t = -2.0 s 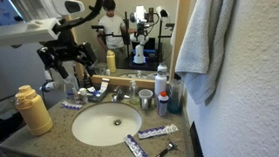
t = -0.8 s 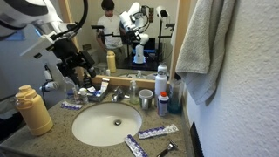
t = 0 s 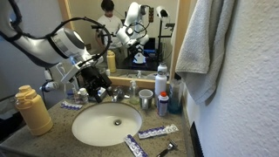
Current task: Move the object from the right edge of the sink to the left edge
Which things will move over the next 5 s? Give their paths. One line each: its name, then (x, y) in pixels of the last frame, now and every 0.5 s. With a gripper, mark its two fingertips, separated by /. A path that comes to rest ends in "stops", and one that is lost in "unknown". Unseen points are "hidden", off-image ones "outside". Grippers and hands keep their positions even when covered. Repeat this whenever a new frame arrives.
gripper: (111, 95)/(100, 102) (116, 108)/(106, 114) (121, 115)/(111, 121) (123, 117)/(113, 122) (122, 117)/(112, 121) (126, 122)/(116, 126) (128, 129)/(118, 131) (128, 132)/(119, 133) (127, 133)/(118, 134) (129, 135)/(120, 136) (128, 138)/(122, 139)

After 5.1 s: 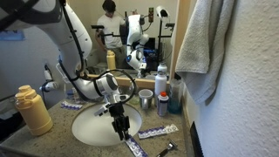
purple and silver blister pack: (136, 147) (136, 146) (136, 146) (129, 141) (121, 134) (113, 122) (107, 115) (104, 112) (103, 112) (102, 112) (95, 109)
gripper: (128, 139)/(123, 140) (125, 139)/(124, 140) (126, 139)/(125, 139) (121, 134)/(121, 134) (113, 125)/(113, 125) (106, 113)/(105, 113) (101, 106)/(100, 107) (98, 103)/(97, 103) (98, 102)/(97, 103) (98, 103)/(96, 104) (88, 99)/(87, 100)

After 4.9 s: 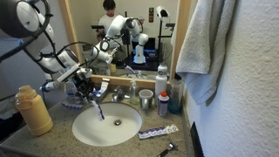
purple and silver blister pack: (98, 110) (88, 105) (84, 105) (80, 105) (77, 107) (74, 108) (74, 106) (76, 106) stops
gripper: (92, 101)/(91, 102) (80, 97)/(79, 98) (77, 96)/(76, 97) (74, 97)/(73, 98) (70, 99)/(69, 100) (67, 101)/(65, 101) (66, 101)/(65, 102) (69, 99)/(64, 102) (71, 94)/(60, 102) (70, 87)/(58, 96) (71, 80)/(59, 89)

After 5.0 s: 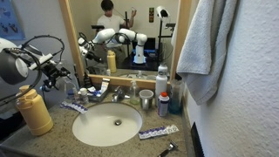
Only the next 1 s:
gripper: (71, 80)/(59, 89) (71, 70)/(60, 80) (72, 60)/(61, 69)

